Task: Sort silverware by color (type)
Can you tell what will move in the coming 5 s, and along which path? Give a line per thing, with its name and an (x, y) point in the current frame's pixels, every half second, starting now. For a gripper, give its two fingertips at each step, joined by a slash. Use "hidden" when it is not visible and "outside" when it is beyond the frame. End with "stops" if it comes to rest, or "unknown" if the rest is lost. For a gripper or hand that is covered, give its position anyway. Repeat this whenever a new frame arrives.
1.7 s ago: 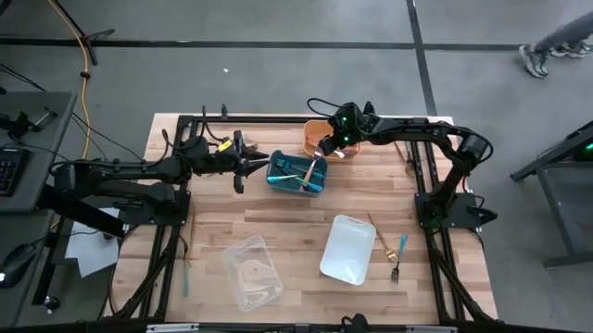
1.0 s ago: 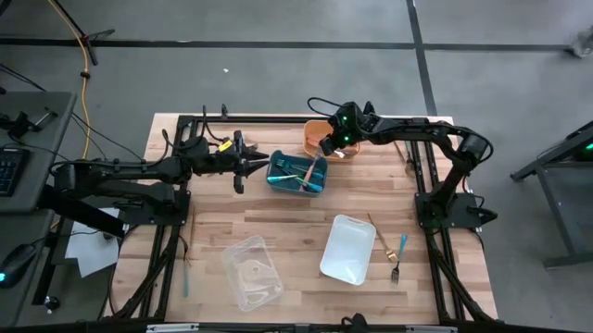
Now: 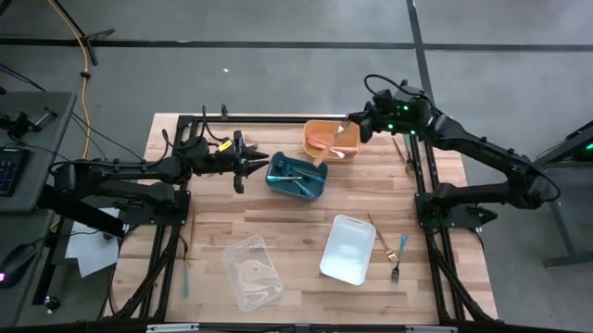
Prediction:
robot's left gripper: (269, 157)/(270, 161) (269, 157)/(270, 161) (269, 156)/(269, 161) (269, 156)/(269, 160) (269, 155)/(269, 159) (269, 155)/(269, 159) (269, 155)/(269, 159) (269, 155)/(269, 159) (269, 157)/(269, 161) (243, 155)/(246, 158) (236, 161)/(239, 163)
robot's right gripper: (349, 117)/(349, 117) (359, 115)/(359, 115) (356, 125)/(356, 125) (349, 126)/(349, 126) (344, 128)/(345, 127) (342, 126)/(352, 122) (333, 164)/(336, 154) (326, 167)/(328, 155) stops

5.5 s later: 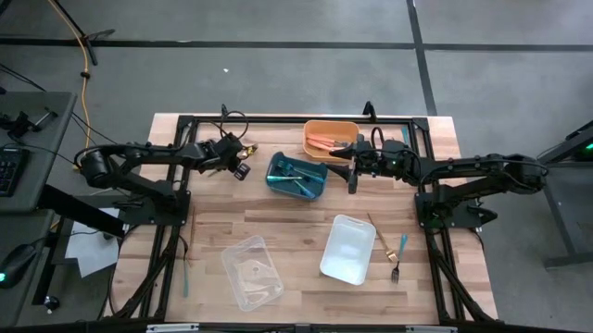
gold fork: (233, 161) (233, 161) (233, 160) (236, 163) (265, 162) (265, 197) (264, 232) (262, 257) (257, 268) (254, 274) (254, 274)
robot's left gripper: (234, 158)/(237, 161) (233, 158)/(236, 160) (233, 158)/(236, 160) (239, 159)/(239, 160) (265, 161)/(265, 161) (265, 164)/(266, 165) (259, 220)/(259, 220) (261, 264)/(261, 264) (257, 274)/(257, 275) (257, 274)/(254, 278) (266, 223)/(263, 232)

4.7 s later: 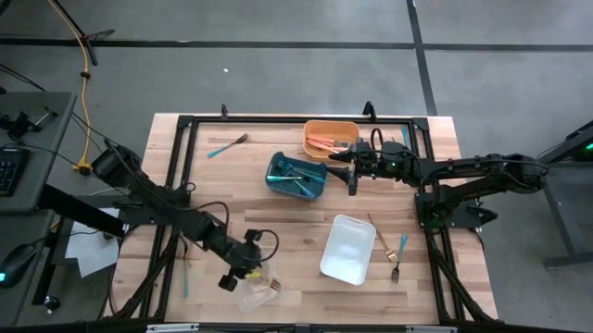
robot's left gripper: (260, 268)/(257, 275) (268, 195)/(267, 205) (272, 173)/(273, 183) stops
robot's right gripper: (325, 168)/(328, 157) (325, 168)/(328, 158) (325, 169)/(328, 158) (328, 160)/(333, 151) (375, 144)/(387, 141) (391, 159)/(403, 156) (401, 169)/(412, 165) (405, 169)/(412, 167) (406, 174)/(413, 172) stops

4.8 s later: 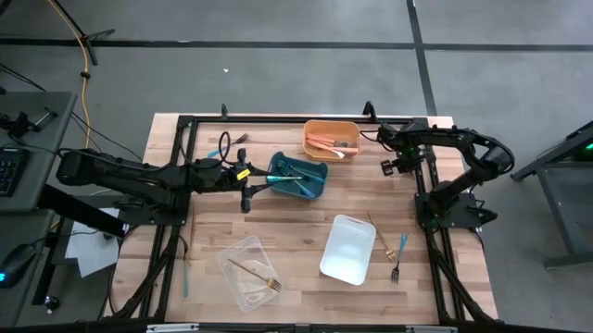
gold fork: (403, 157) (403, 157) (403, 157) (403, 157) (403, 157) (403, 157) (403, 157) (398, 153) (381, 154) (358, 159) (334, 163)
robot's right gripper: (407, 172)/(409, 172) (401, 170)/(402, 170) (398, 166)/(399, 166) (399, 166)/(406, 164) (399, 170)/(407, 167) (399, 172)/(405, 170) (403, 171)/(403, 171) (400, 168)/(400, 168) (373, 137)/(373, 137) (339, 151)/(339, 151) (322, 168)/(322, 168)

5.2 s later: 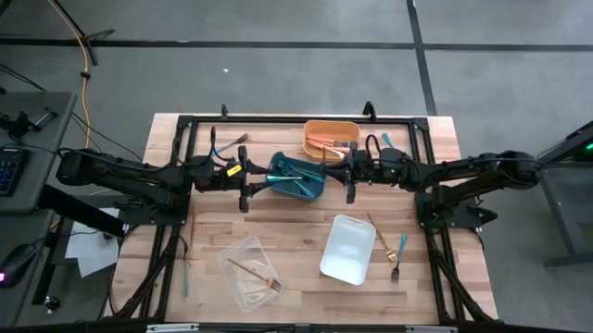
gold fork: (324, 165) (304, 175) (294, 181) (293, 182) (293, 182) (290, 179) (284, 173) (280, 179) (269, 218) (253, 265) (250, 277)
robot's left gripper: (275, 172)/(275, 182) (288, 170)/(289, 180) (289, 169)/(291, 178) (291, 176)/(291, 184) (295, 175)/(295, 181) (293, 175)/(293, 176) (281, 169)/(281, 169) (282, 169)/(282, 170) (273, 216)/(273, 217) (257, 271)/(257, 272) (260, 266)/(260, 267)
robot's right gripper: (322, 169)/(322, 169) (300, 180)/(300, 180) (292, 188)/(292, 188) (292, 185)/(292, 185) (292, 186)/(292, 186) (292, 187)/(292, 185) (302, 176)/(303, 169) (327, 170)/(328, 163) stops

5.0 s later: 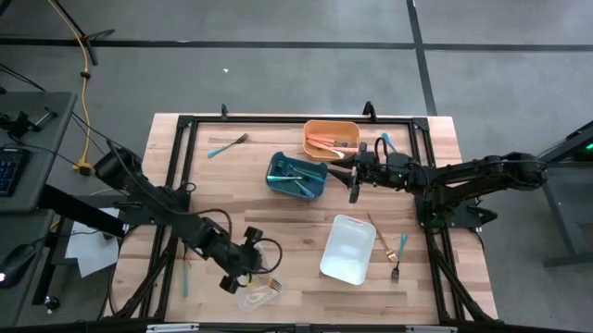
gold fork: (254, 274) (247, 265) stops
gold fork: (250, 277) (248, 265) stops
clear plastic container: (249, 273) (242, 264) stops
robot's left gripper: (260, 266)/(260, 267) (246, 258)/(246, 258) (244, 260)/(243, 266) (260, 217)/(258, 227) (264, 172)/(265, 181) (263, 169)/(264, 177) (261, 163)/(263, 172) (260, 161)/(263, 169) (248, 142)/(253, 148) (222, 138)/(228, 139) (227, 139)/(233, 141)

